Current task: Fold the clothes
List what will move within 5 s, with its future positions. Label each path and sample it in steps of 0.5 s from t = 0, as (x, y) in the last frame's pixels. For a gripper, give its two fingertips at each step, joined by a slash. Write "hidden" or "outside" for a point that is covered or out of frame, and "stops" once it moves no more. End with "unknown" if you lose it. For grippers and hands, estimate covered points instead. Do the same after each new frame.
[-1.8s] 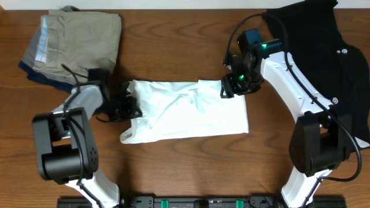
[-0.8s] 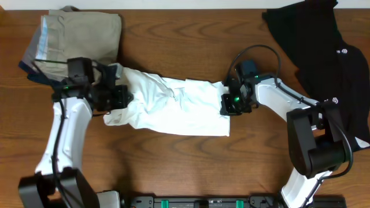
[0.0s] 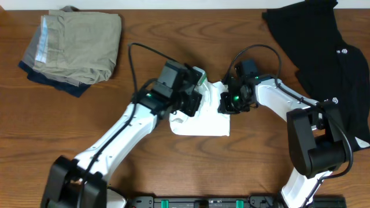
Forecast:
robot's left gripper: (202, 99)/(202, 99) (205, 92)/(226, 105) (176, 63)/(202, 74) (127, 65)/(155, 66) (124, 67)/(152, 67) stops
robot's right gripper: (218, 111)/(218, 111) (219, 104)/(219, 104) (229, 86)/(232, 86) (196, 100)/(208, 91) (195, 99)/(201, 92) (196, 99)/(199, 96) (201, 92)/(201, 92) (232, 85)/(232, 85) (230, 105)/(239, 105) (222, 101)/(227, 100) (223, 135)/(228, 135)

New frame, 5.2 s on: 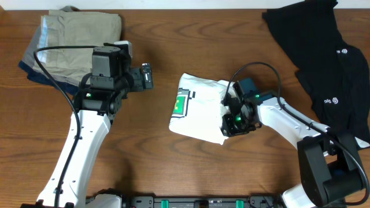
white T-shirt with green print: (203, 108) (203, 108) (203, 108) (203, 108) (190, 101) (168, 86) (165, 80) (165, 80) (165, 80) (160, 74) (146, 58)
robot's left gripper: (123, 71)/(151, 70) (126, 86)/(153, 86) (157, 111)/(181, 116) (170, 128)/(182, 131) (161, 112)/(162, 112) (127, 54)/(153, 53) (135, 96)/(159, 89) (139, 107)/(155, 87) (143, 105)/(153, 84) (148, 95)/(148, 94) (152, 70)/(153, 70)
robot's right gripper: (221, 133)/(227, 132) (227, 85)/(245, 84) (240, 70)/(258, 69) (240, 70)/(259, 69) (240, 70)/(259, 69) (240, 69)/(259, 68) (240, 69)/(259, 67) (240, 68)/(259, 67) (240, 70)/(260, 68) stops

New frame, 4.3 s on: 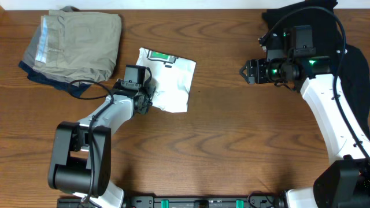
white T-shirt with green print: (165, 80) (152, 64) (138, 49) (115, 34) (67, 26) (70, 16) (64, 8) (71, 13) (77, 24) (77, 29) (76, 31)
robot's left gripper: (146, 99)/(150, 89) (152, 82)/(152, 81) (149, 46)/(150, 46) (104, 14)/(104, 14) (58, 12)/(58, 11) outside outside outside (66, 28)/(66, 27) (75, 60)/(79, 49) (37, 43)/(51, 34)
robot's right gripper: (240, 71)/(260, 70) (240, 71)/(260, 70) (240, 71)/(259, 69) (240, 71)/(259, 69) (238, 72)/(256, 70) (236, 70)/(254, 68) (236, 69)/(254, 66) (236, 69)/(254, 66) (236, 67)/(255, 65) (235, 66)/(255, 63) (235, 65)/(255, 62)

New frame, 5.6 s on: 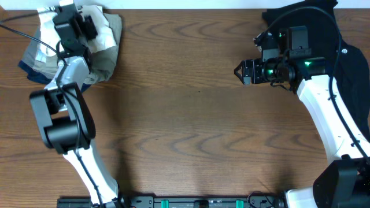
robot's left gripper: (64, 24)/(84, 20) (62, 37)/(84, 32) (24, 17)/(58, 9) (17, 21)/(53, 12) (17, 21)/(53, 12) (17, 21)/(53, 12) (17, 21)/(53, 12) (17, 21)/(53, 12) (17, 21)/(53, 12) (17, 21)/(53, 12) (19, 25)/(56, 16)
robot's right gripper: (235, 72)/(255, 69) (234, 71)/(255, 68) (233, 55)/(258, 48) (239, 38)/(268, 26) (237, 45)/(265, 32) (249, 76)/(279, 56) (259, 112)/(291, 100) (258, 121)/(289, 113) stops

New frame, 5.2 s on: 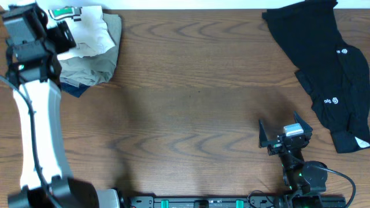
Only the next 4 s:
robot's left gripper: (25, 41)/(61, 32) (51, 73)/(83, 57) (86, 105)/(114, 98) (92, 116)/(122, 112) (94, 120)/(124, 116) stops

